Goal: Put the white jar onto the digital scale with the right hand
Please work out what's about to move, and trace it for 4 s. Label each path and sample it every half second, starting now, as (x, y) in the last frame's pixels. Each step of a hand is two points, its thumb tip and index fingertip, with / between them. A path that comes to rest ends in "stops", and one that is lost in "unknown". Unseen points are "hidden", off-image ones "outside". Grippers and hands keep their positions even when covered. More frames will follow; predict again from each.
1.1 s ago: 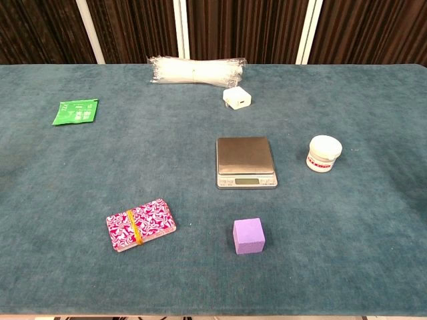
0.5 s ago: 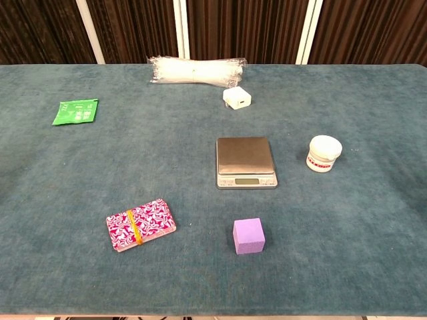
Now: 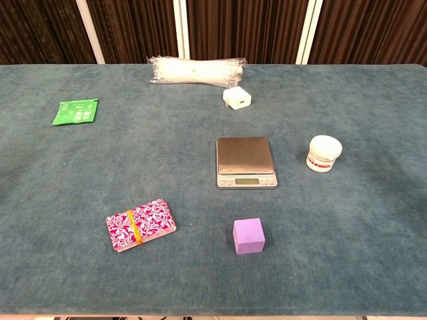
white jar with red label: (324, 153) (324, 153) (324, 153) (324, 154) (323, 153) (322, 151) (274, 131) (242, 136) (237, 139)
right robot hand: outside (365, 144)/(328, 95) (348, 157)/(311, 113) (333, 168)/(304, 134) (323, 166)/(304, 148) (318, 163)/(305, 147) (271, 143)/(258, 127) (239, 148)/(225, 131) (242, 155)/(215, 123)

